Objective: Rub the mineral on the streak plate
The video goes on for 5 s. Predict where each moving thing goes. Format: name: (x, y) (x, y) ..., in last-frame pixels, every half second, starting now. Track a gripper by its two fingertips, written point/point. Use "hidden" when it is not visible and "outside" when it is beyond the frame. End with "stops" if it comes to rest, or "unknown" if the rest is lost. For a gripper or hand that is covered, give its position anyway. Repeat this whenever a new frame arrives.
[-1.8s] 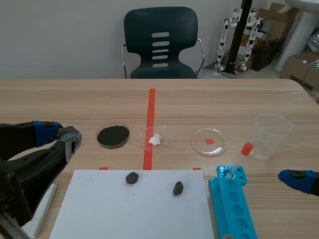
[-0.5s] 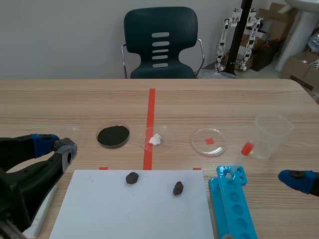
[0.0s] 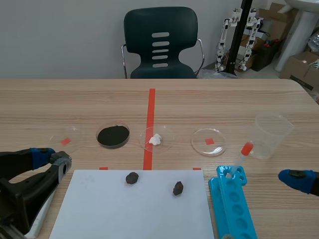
dark gray mineral: (60, 158) (51, 181) (42, 192) (33, 190) (27, 193) (28, 194) (38, 194) (39, 193) (34, 191) (41, 191) (25, 190)
robot's left gripper: (53, 158)/(61, 163) (47, 191)/(54, 194) (36, 193)/(43, 193) (29, 182)/(36, 182) (24, 187)/(32, 187) (28, 190)/(35, 189) (43, 189)/(50, 188) (25, 187)/(33, 187) (36, 187)/(44, 187) (33, 188)/(41, 187) (25, 187)/(33, 187)

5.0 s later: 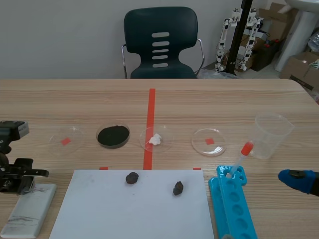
dark gray mineral: (25, 190) (36, 191) (31, 192) (36, 193) (36, 193) (29, 192) (47, 190) (53, 172) (60, 154) (64, 143) (64, 143)
robot's left gripper: (25, 187)/(33, 187) (40, 188)/(47, 188) (18, 190)/(27, 189) (38, 189)/(46, 188) (31, 189)/(39, 189) (27, 189)/(34, 189) (45, 188)/(52, 187) (59, 127)/(67, 127) (59, 133)/(67, 137) (58, 141)/(66, 146) (58, 141)/(66, 146)

